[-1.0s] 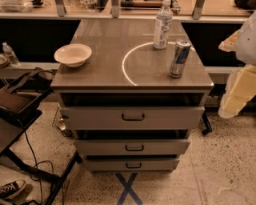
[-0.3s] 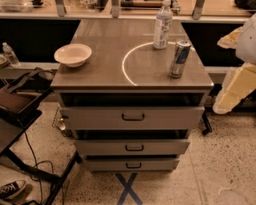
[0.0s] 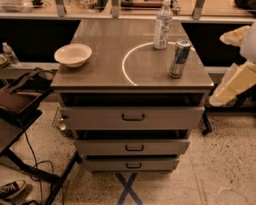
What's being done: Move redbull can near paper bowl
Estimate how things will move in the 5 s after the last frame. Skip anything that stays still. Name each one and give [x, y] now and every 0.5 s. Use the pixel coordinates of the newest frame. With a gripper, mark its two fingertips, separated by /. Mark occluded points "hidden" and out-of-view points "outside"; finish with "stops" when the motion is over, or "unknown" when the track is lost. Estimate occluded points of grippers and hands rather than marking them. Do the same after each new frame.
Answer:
blue and silver Red Bull can: [180, 59] [180, 59] [180, 59] [180, 59] [180, 59] [179, 58] [179, 57] [178, 56] [177, 55] [171, 50] [151, 41]
robot gripper: [212, 102]/[222, 38] [204, 77]/[223, 24] [198, 66]/[217, 28] [189, 68]/[204, 35] [181, 70]/[191, 43] [174, 70]/[181, 48] [169, 66]/[177, 50] [166, 62]/[173, 51] [165, 60]/[170, 52] [159, 54]/[164, 47] [139, 46]/[143, 39]

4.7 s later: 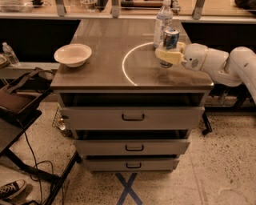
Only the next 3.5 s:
blue and silver Red Bull can: [169, 48] [142, 37] [123, 39] [107, 46] [102, 49] [98, 52] [97, 52] [96, 52]
robot gripper: [157, 52]/[162, 45] [129, 43]/[134, 36] [110, 45]/[115, 37] [95, 52]/[99, 44] [91, 54]/[96, 47] [87, 56]/[92, 49] [86, 57]/[91, 50] [85, 57]/[89, 49]

